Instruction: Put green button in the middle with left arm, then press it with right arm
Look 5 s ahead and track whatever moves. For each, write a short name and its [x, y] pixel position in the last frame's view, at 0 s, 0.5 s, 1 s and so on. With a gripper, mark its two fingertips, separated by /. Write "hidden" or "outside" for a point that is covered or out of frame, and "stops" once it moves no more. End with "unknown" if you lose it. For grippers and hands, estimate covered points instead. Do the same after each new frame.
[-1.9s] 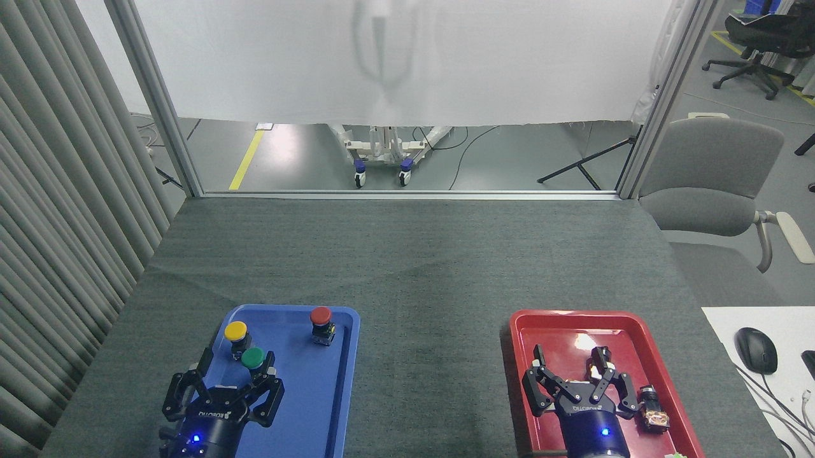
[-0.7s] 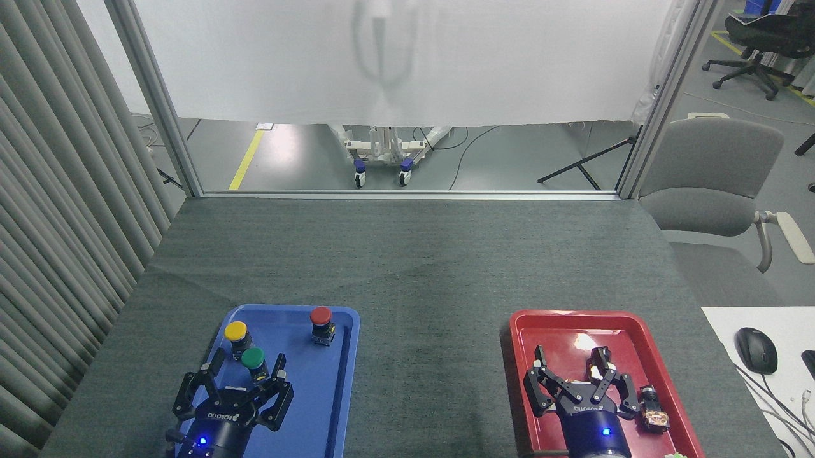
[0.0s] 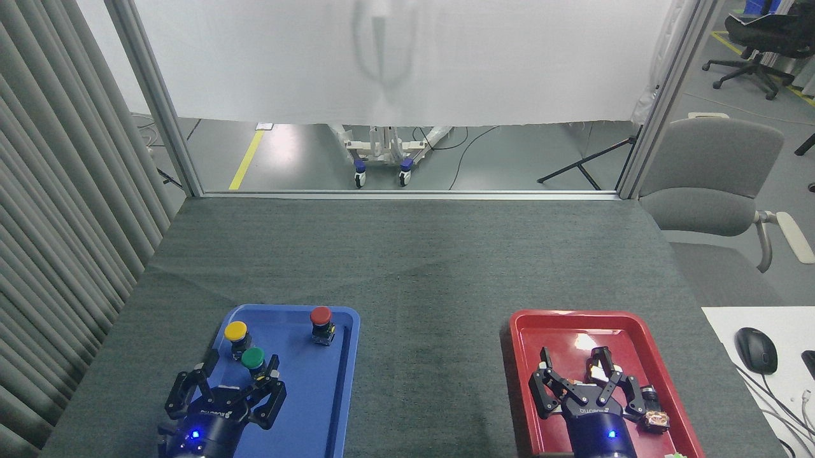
robot's left gripper: [217, 348]/[272, 352] [215, 346]/[270, 350] [211, 344]/[266, 348] [209, 345]/[265, 348] [203, 342]/[259, 344] [203, 341]/[259, 343] [208, 343]/[264, 346] [206, 345]/[262, 347] [206, 344]/[262, 346] [190, 352]/[247, 350] [180, 355]/[239, 352]
robot's right gripper: [600, 351]/[545, 350] [599, 351]/[545, 350] [599, 352]/[544, 350] [597, 351]/[542, 350] [595, 350]/[540, 349] [595, 349]/[540, 348] [596, 348]/[541, 347] [595, 349]/[540, 349] [592, 350]/[538, 350] [585, 338]/[530, 339] [582, 339]/[528, 339]

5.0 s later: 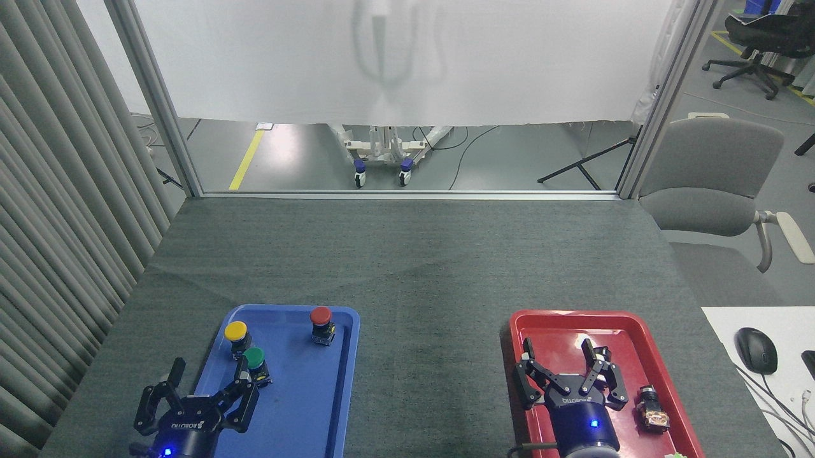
green push button: [256, 366] [256, 366] [256, 366] [256, 366] [257, 366] [284, 357] [404, 364] [448, 375] stops
robot's left gripper: [181, 355]/[239, 352] [201, 375]/[256, 370] [231, 372]/[284, 367] [215, 369]/[267, 359] [251, 353]/[266, 351] [279, 345]/[279, 345] [417, 350]/[417, 350] [457, 361]/[467, 368] [447, 357]/[489, 388] [360, 337]/[409, 360] [225, 358]/[281, 362]
robot's right gripper: [582, 339]/[528, 340] [584, 349]/[530, 348] [590, 350]/[534, 350] [597, 353]/[540, 353] [599, 361]/[542, 361] [599, 361]/[543, 362] [596, 360]/[539, 361] [594, 359]/[538, 360] [592, 360]/[540, 361] [537, 356]/[535, 356] [488, 355]/[488, 355]

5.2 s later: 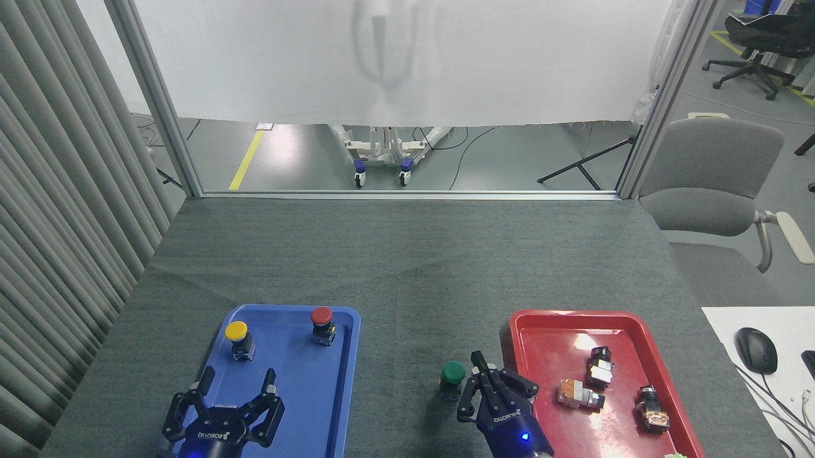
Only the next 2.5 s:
robot's left gripper: [211, 364]/[267, 365] [195, 363]/[253, 363] [187, 360]/[246, 358] [170, 363]/[230, 359] stops
robot's right gripper: [474, 355]/[474, 355] [455, 373]/[455, 373] [458, 369]/[458, 369] [511, 353]/[466, 361] [588, 363]/[533, 365] [614, 374]/[555, 374]

